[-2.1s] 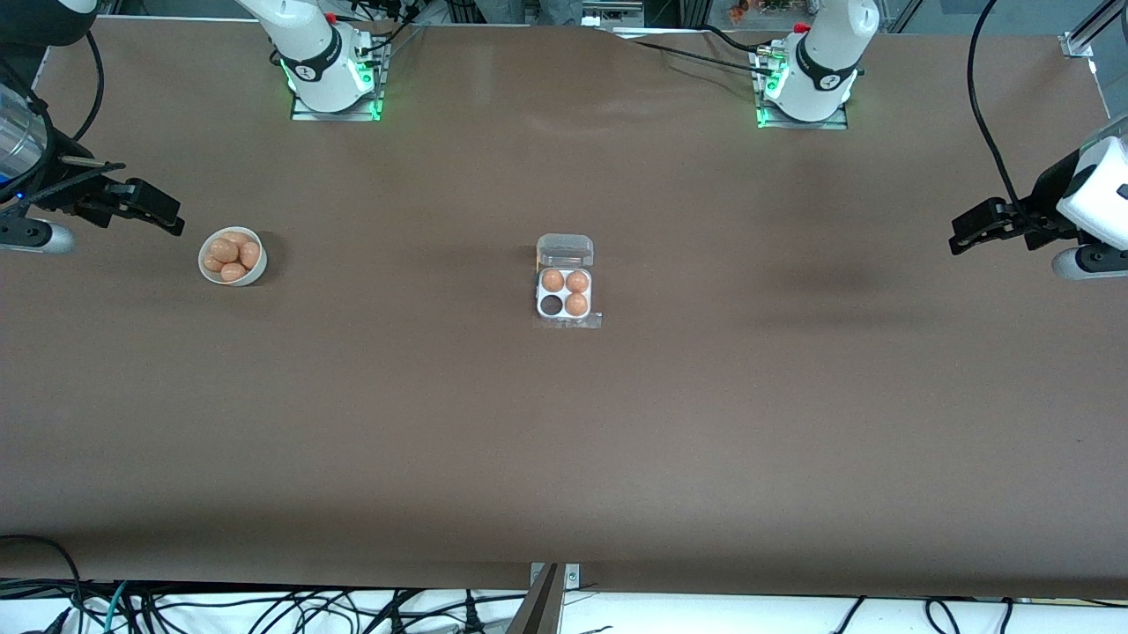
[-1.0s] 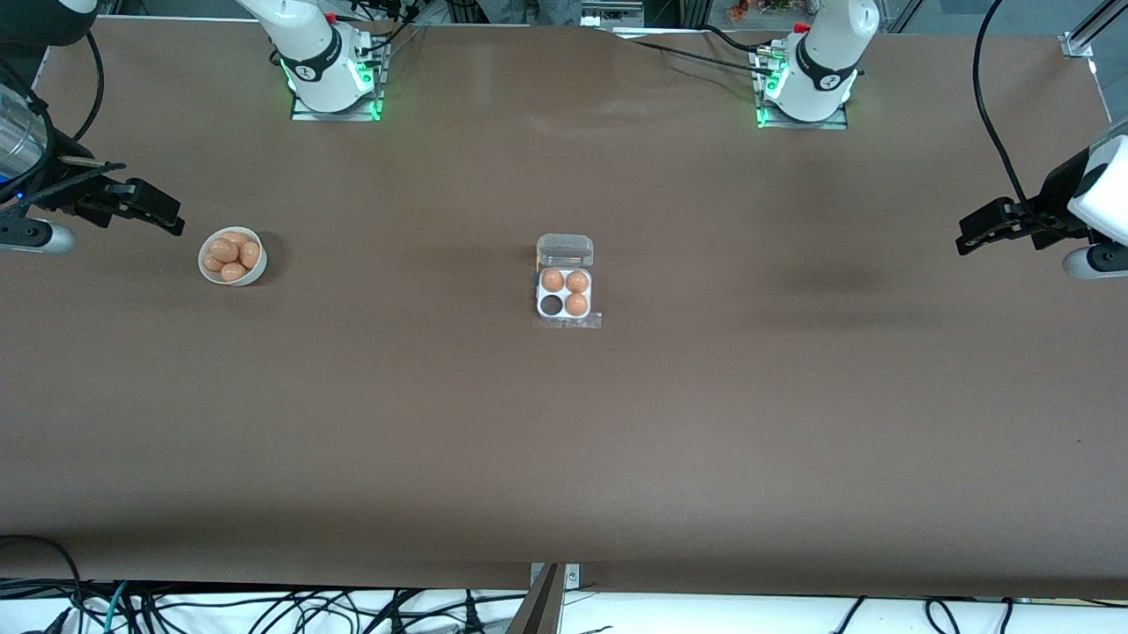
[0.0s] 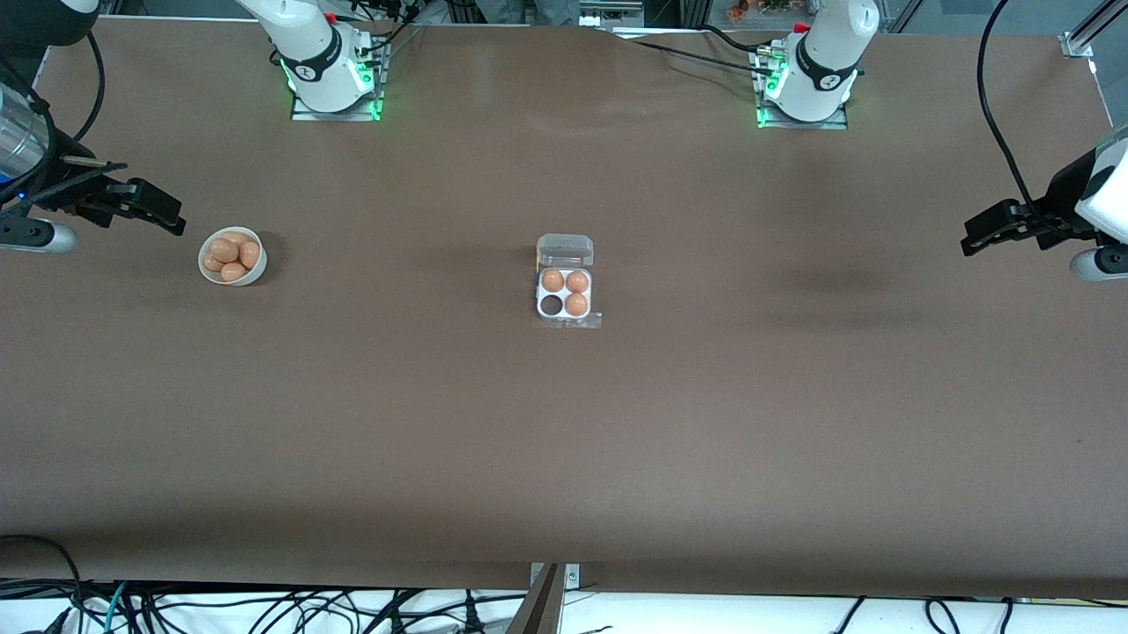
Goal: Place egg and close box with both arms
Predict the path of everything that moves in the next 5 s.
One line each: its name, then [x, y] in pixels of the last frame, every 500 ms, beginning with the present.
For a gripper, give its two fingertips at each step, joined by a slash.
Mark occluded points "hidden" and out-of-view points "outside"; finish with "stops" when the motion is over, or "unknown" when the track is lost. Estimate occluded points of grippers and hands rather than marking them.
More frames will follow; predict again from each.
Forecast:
brown egg: [224, 250] [224, 250] [224, 250] [224, 250] [224, 250] [224, 250] [224, 250] [224, 250] [235, 254] [267, 264] [299, 275]
robot's right gripper: [112, 221]/[179, 229] [112, 221]/[179, 229] [129, 221]/[195, 227] [156, 239]/[217, 245] [190, 257]/[243, 256] [190, 256]/[239, 250] [197, 255]/[245, 248] [213, 255]/[237, 251] [214, 255]/[237, 251] [199, 252]/[223, 247] [227, 265]/[254, 261]

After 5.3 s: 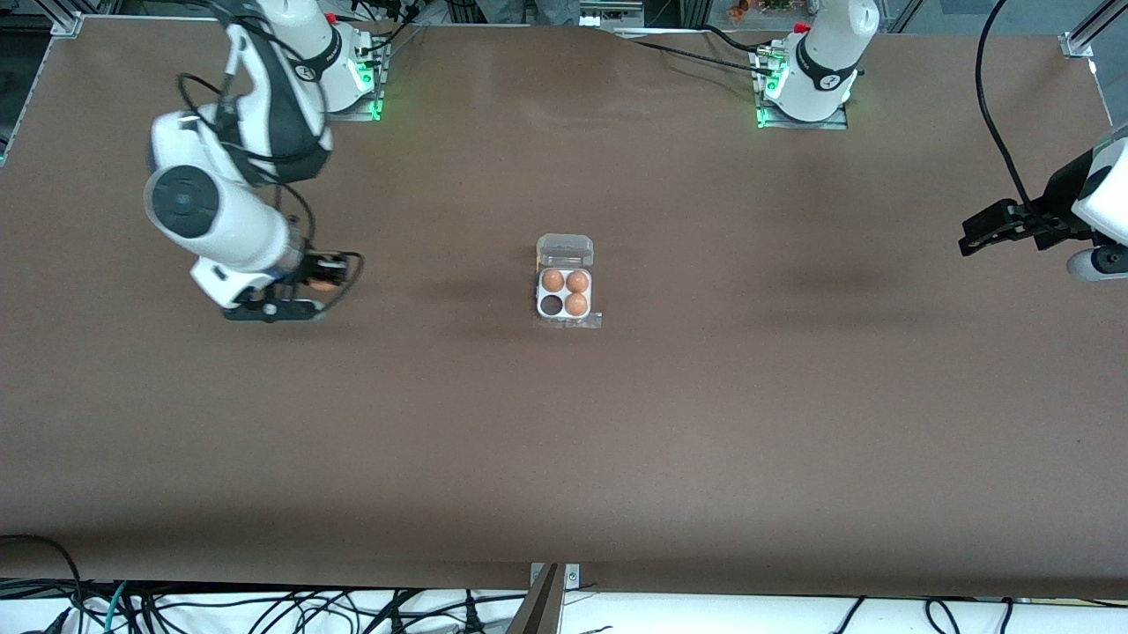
brown egg: [319, 282] [443, 296] [533, 306] [546, 305] stops
robot's left gripper: [965, 248]/[1036, 242] [965, 248]/[1036, 242] [965, 248]/[1035, 242] [965, 248]/[1035, 242] [965, 248]/[1035, 242] [964, 248]/[1034, 242] [893, 220]/[958, 222] [800, 177]/[817, 179] [679, 146]/[688, 147] [617, 151]/[624, 152] [572, 171]/[578, 171]
robot's right gripper: [305, 280]/[332, 280] [433, 288]/[457, 293] [510, 295]/[533, 302] [532, 298]/[555, 304] [537, 296]/[560, 301] [527, 294]/[573, 305] [500, 327]/[547, 337] [417, 354]/[467, 364] [301, 357]/[356, 366] [166, 316]/[227, 323] [86, 212]/[152, 221]

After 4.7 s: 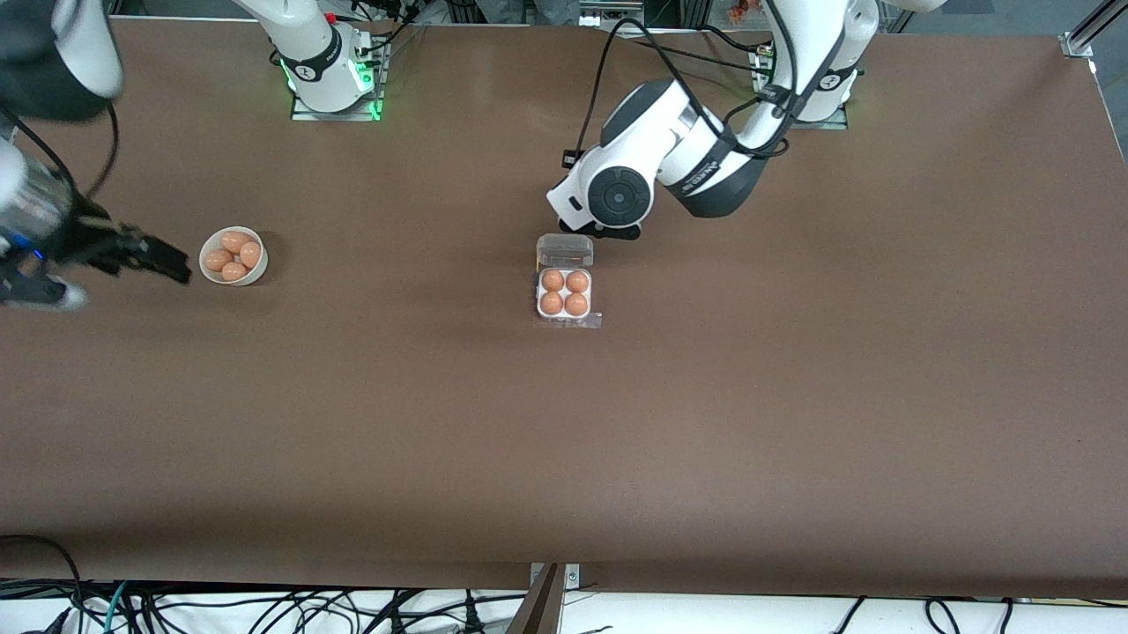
robot's left gripper: [598, 156]/[605, 157] [568, 178]/[572, 178] [560, 203]/[563, 203] [563, 233]/[566, 233] [565, 259]/[569, 258] [622, 299]/[656, 294] [753, 338]/[806, 332] [862, 360]/[927, 351] [922, 353]/[993, 348] [1012, 300]/[1092, 298] [997, 258]/[1073, 256]
robot's right gripper: [123, 272]/[187, 280] [91, 207]/[159, 214] [81, 211]/[150, 215] [91, 221]/[159, 224] [91, 227]/[159, 230] [105, 230]/[173, 234] stops

